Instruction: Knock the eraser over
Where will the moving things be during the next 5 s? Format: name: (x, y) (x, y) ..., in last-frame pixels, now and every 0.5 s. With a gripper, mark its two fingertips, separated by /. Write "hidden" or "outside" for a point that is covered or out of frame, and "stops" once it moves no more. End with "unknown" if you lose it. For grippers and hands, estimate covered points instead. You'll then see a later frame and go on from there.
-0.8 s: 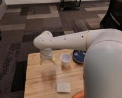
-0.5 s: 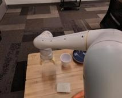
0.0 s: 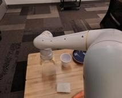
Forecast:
robot's right gripper: (43, 64)/(55, 63) (43, 64)/(55, 63) (43, 64)/(55, 63) (43, 64)/(55, 63) (43, 64)/(55, 63) (43, 64)/(55, 63) (43, 64)/(55, 63) (44, 64)/(56, 63) (50, 65)/(62, 64) (63, 68)/(76, 68) (64, 68)/(76, 68)

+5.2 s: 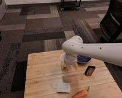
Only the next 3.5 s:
robot's right gripper: (64, 68)/(76, 68) (74, 69)/(86, 69) (79, 68)/(92, 70) (80, 66)/(92, 67) (81, 64)/(93, 66) (83, 62)/(96, 63) (83, 63)/(95, 64) (78, 66)/(90, 67)

